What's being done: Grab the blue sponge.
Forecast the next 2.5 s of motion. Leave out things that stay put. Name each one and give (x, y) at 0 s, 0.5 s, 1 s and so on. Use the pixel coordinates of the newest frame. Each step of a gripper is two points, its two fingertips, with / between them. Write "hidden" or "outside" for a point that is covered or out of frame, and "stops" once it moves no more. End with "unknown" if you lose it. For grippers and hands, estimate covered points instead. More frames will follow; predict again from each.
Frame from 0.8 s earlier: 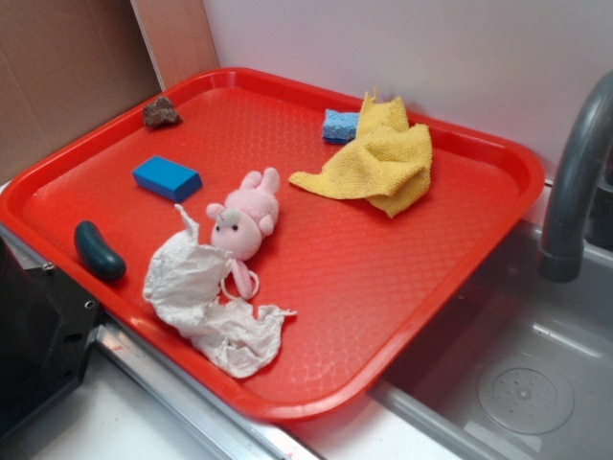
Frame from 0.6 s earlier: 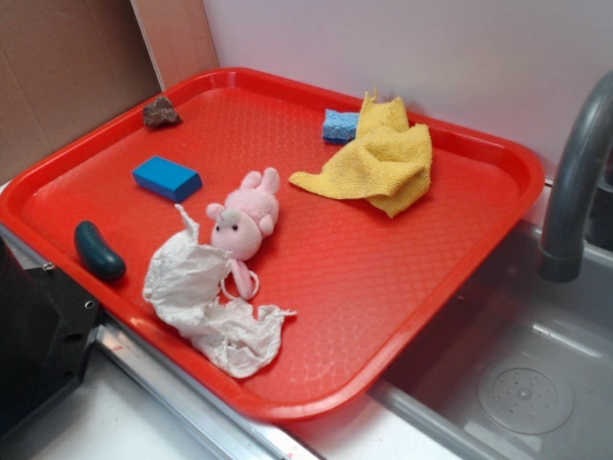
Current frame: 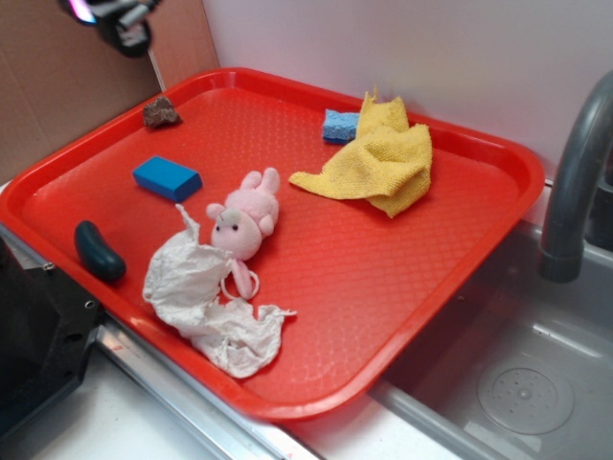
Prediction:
blue sponge: (347, 127) (347, 127) (347, 127) (346, 129) (350, 131) (316, 117)
yellow cloth: (379, 160) (379, 160) (379, 160) (380, 158) (382, 156) (369, 150)
robot's right gripper: (110, 34)/(144, 59) (262, 75)/(275, 101) (327, 100)/(327, 138) (340, 103)/(342, 145) (344, 128)/(346, 159) (305, 111)/(310, 137)

